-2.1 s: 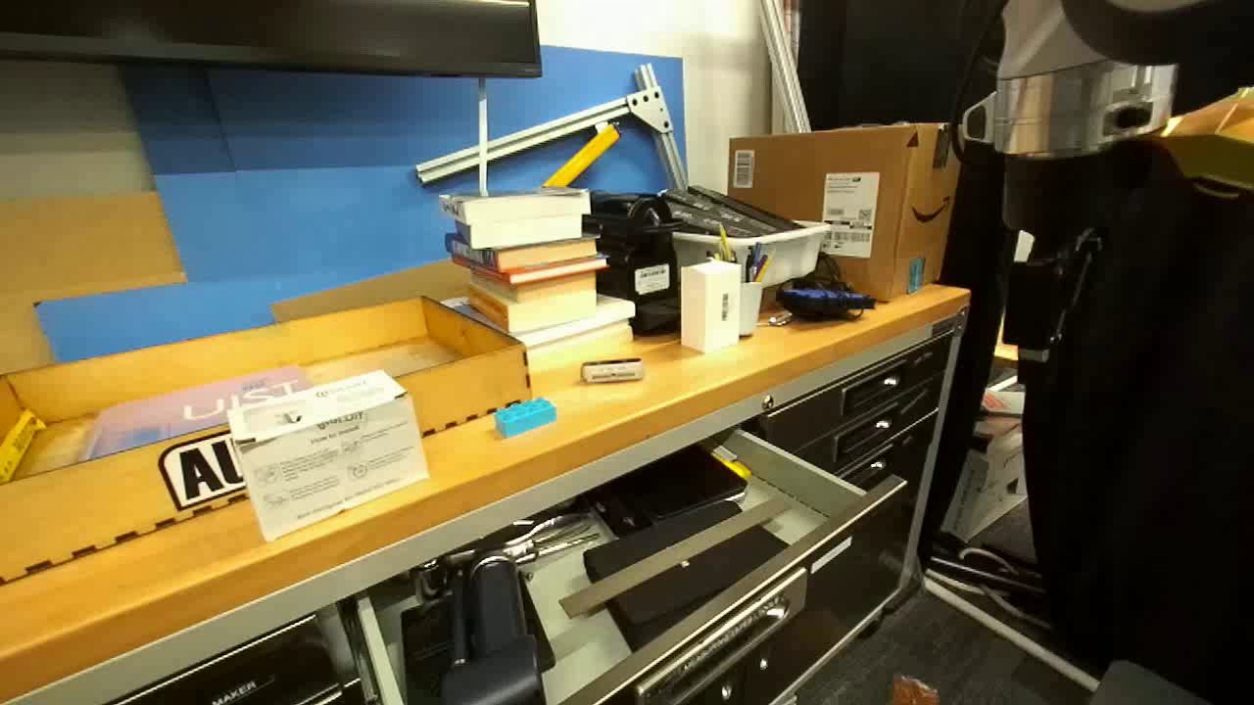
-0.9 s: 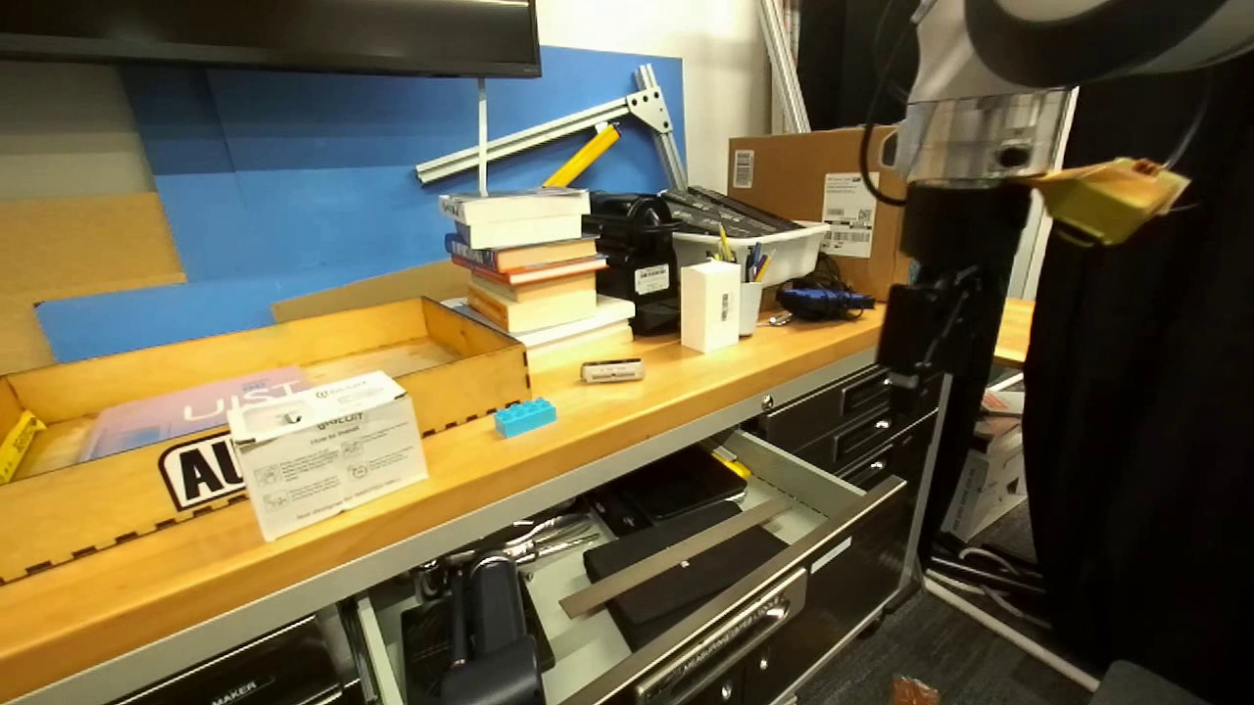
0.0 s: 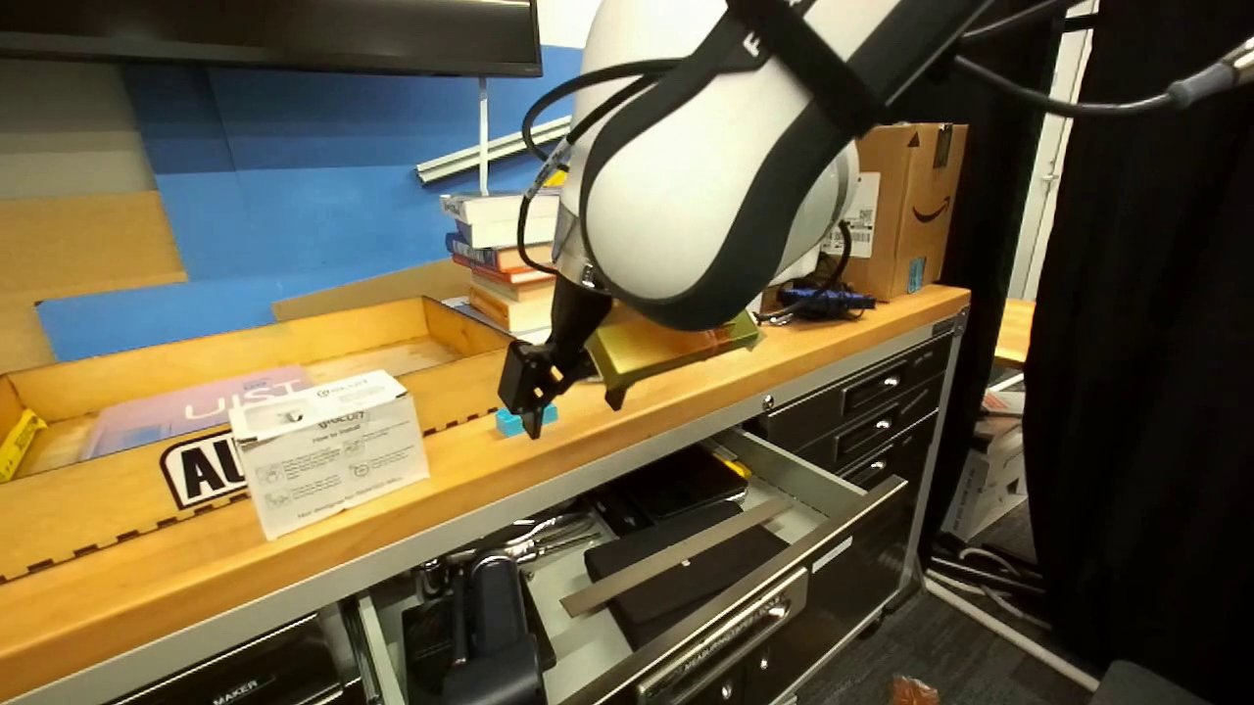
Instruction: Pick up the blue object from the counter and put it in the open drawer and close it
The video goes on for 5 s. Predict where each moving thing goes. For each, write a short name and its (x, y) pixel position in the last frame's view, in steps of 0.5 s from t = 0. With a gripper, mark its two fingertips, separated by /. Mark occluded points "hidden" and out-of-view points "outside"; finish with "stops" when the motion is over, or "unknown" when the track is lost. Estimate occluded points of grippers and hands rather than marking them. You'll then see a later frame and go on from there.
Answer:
blue toy brick: (525, 417) (525, 417) (525, 417) hidden hidden hidden hidden (576, 429) (660, 507) (682, 561) (677, 584)
gripper: (609, 406)/(534, 433) (587, 349)/(513, 371) (556, 403)/(482, 431) (550, 409)/(479, 439) (551, 403)/(481, 432) (556, 399)/(487, 427) (545, 398)/(491, 421) (579, 407)/(523, 430) (697, 492)/(640, 524) (699, 526)/(643, 563) (708, 522)/(638, 570)

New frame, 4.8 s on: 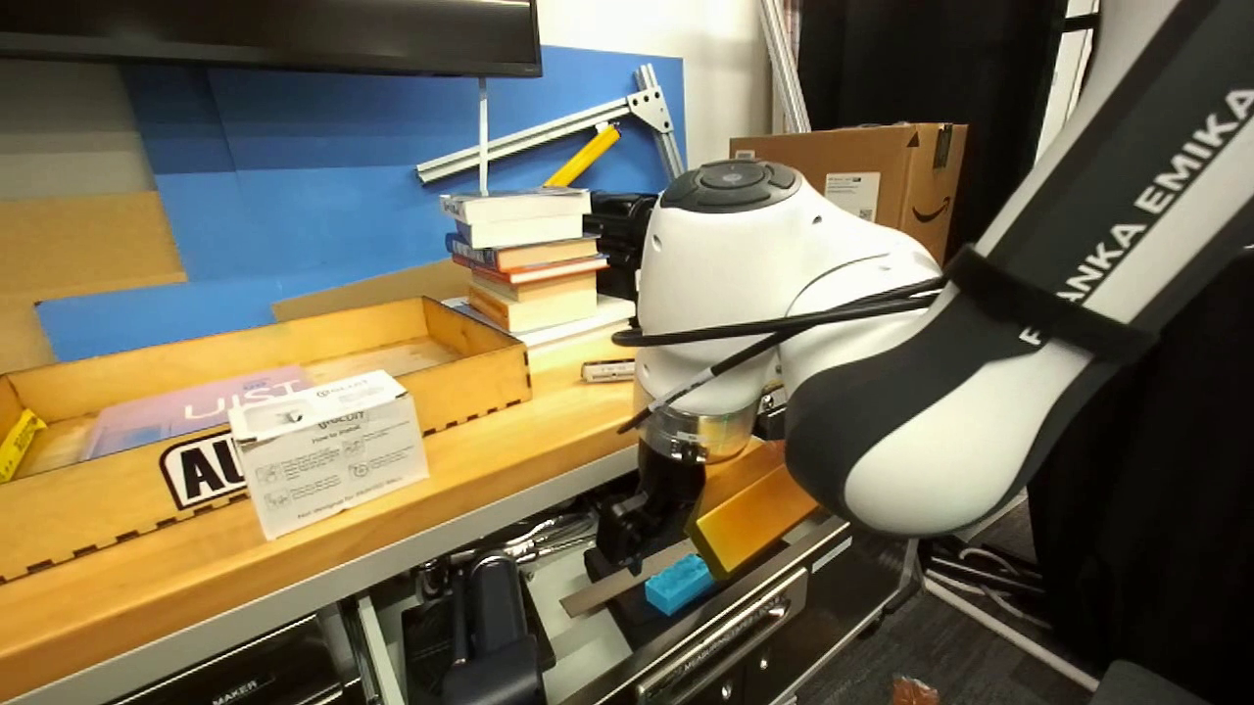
blue toy brick: (678, 584) (676, 585) (705, 609) (715, 616) (709, 613) (667, 574) (627, 537) (592, 503) hidden hidden hidden
black tool drawer with metal handle: (635, 576) (635, 576) (656, 591) (665, 597) (660, 593) (627, 575) (596, 562) (563, 553) (547, 541) stops
gripper: (702, 519)/(632, 566) (764, 539)/(697, 593) (798, 541)/(729, 594) (873, 575)/(802, 635) (861, 601)/(793, 659) (794, 592)/(728, 644) (731, 552)/(667, 600) (666, 530)/(600, 573) (607, 531)/(539, 575) (582, 530)/(513, 574) (676, 539)/(610, 592)

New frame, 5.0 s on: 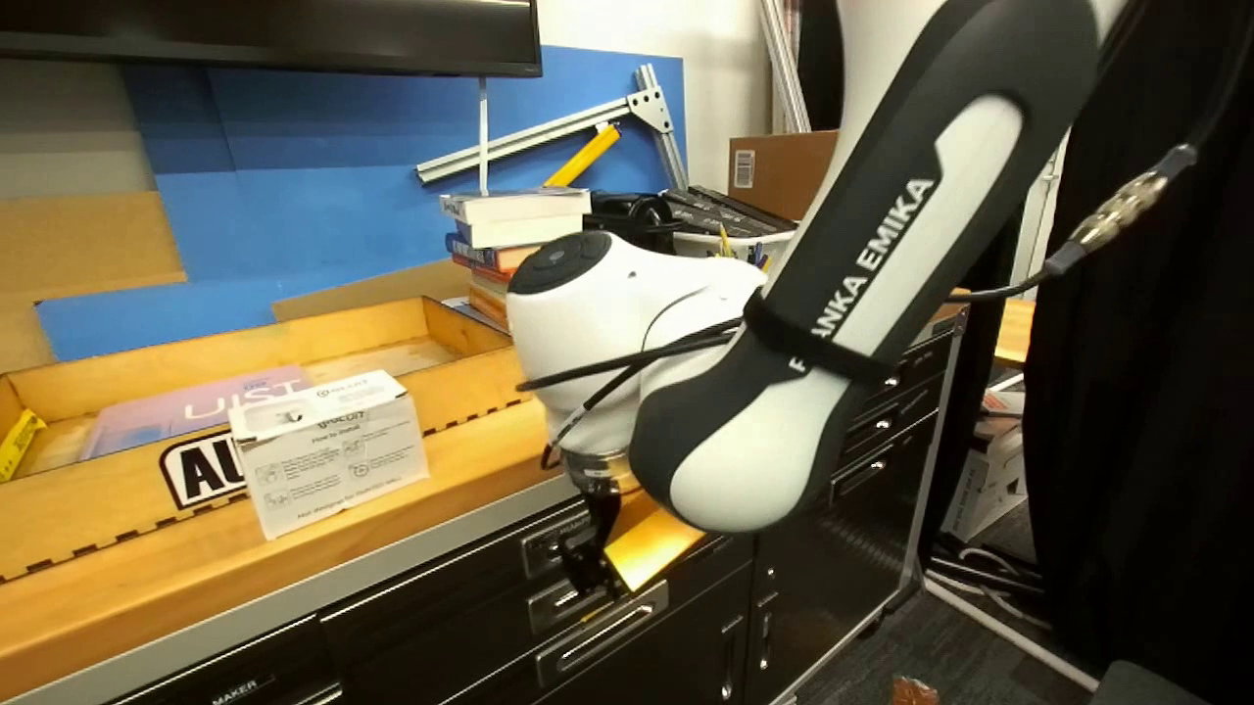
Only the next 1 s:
gripper: (676, 539)/(610, 592) (737, 556)/(664, 622) (761, 370)/(676, 408)

